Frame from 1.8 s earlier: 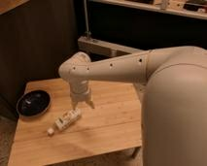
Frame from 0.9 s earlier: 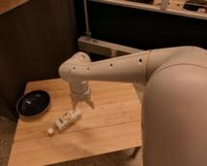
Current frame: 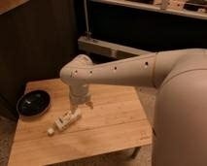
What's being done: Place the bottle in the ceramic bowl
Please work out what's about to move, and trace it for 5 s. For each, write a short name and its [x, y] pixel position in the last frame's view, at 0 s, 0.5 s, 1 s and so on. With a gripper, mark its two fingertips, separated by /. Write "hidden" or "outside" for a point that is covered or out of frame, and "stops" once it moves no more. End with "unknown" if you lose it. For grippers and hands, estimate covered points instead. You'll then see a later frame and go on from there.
robot's right gripper: [70, 111]/[90, 106] [69, 122]/[84, 107] [71, 132]/[74, 112] [71, 135]/[70, 114] [71, 127]/[62, 109] [69, 117]/[54, 104] [70, 120]/[56, 109] [75, 125]/[61, 114] [73, 125]/[60, 114] [71, 124]/[59, 113] [72, 127]/[60, 116]

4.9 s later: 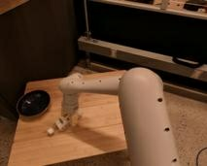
clear bottle with white cap and label: [66, 121] [63, 121] [60, 120] [54, 113] [49, 106] [43, 99] [40, 101] [40, 101] [41, 101] [41, 101] [39, 102]
robot's right gripper: [71, 126]/[59, 116] [67, 127]/[60, 121] [59, 121]/[58, 120] [40, 110]/[39, 110] [33, 100]/[32, 99] [41, 100]/[40, 99] [38, 103]/[37, 103] [38, 103]/[37, 103] [40, 105]/[36, 100] [44, 108]/[35, 95] [44, 109]/[37, 95]

